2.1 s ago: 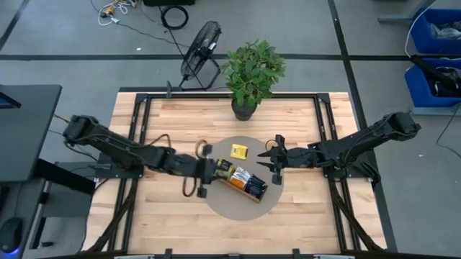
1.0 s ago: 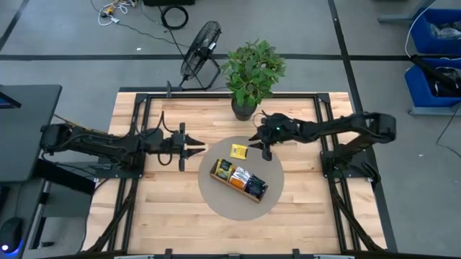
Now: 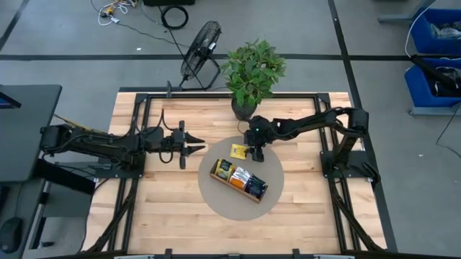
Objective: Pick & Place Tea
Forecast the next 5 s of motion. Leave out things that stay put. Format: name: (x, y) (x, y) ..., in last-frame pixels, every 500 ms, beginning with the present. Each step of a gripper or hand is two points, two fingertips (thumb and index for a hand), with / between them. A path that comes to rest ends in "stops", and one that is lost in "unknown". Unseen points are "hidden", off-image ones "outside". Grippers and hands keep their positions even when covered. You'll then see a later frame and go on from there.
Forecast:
yellow tea packet: (239, 152) (239, 149) (239, 149) (239, 142) (236, 139) (230, 138) (226, 139) (225, 139) (225, 142) (225, 146) (221, 154)
robot's left gripper: (205, 141)/(205, 146) (205, 142)/(205, 146) (205, 142)/(205, 146) (205, 142)/(205, 146) (205, 142)/(205, 146) (205, 139)/(206, 143) (207, 139)/(208, 145) (214, 137)/(216, 142) (218, 139)/(219, 141) (218, 143)/(218, 143) (212, 150)/(212, 150)
robot's right gripper: (245, 152)/(245, 144) (246, 150)/(246, 146) (246, 147)/(246, 147) (246, 141)/(246, 141) (245, 136)/(245, 136) (236, 141)/(236, 141) (233, 139)/(233, 139) (233, 140)/(233, 140) (233, 141)/(233, 141) (233, 155)/(234, 151) (249, 158)/(249, 149)

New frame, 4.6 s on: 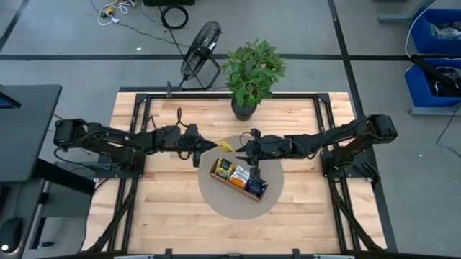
yellow tea packet: (225, 147) (220, 156) (218, 165) (221, 167) stops
robot's left gripper: (217, 144)/(217, 144) (211, 155)/(211, 155) (209, 160)/(209, 160) (215, 164)/(215, 164) (217, 164)/(217, 164) (219, 164)/(218, 165) (218, 163)/(218, 165) (230, 158)/(230, 161) (224, 157)/(223, 160) (206, 150)/(206, 152) (196, 147)/(196, 149)
robot's right gripper: (236, 157)/(236, 151) (254, 156)/(254, 148) (260, 154)/(260, 146) (260, 154)/(260, 145) (260, 154)/(261, 146) (260, 154)/(261, 146) (260, 154)/(261, 146) (260, 154)/(260, 146) (263, 156)/(263, 148) (268, 154)/(268, 146) (271, 152)/(272, 144)

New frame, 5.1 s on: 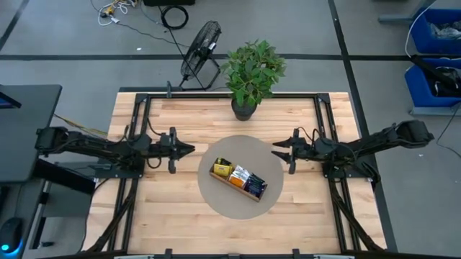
robot's left gripper: (195, 147)/(195, 149) (190, 147)/(190, 149) (183, 146)/(183, 148) (178, 146)/(178, 148) (176, 145)/(176, 147) (178, 148)/(177, 150) stops
robot's right gripper: (271, 152)/(272, 144) (275, 151)/(276, 144) (279, 151)/(280, 143) (282, 150)/(283, 143) stops

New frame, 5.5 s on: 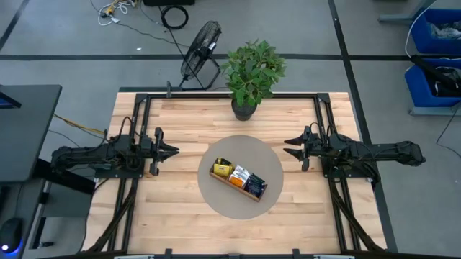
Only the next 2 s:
human hand: outside (0, 255)/(1, 240) (0, 241)/(2, 225) stops

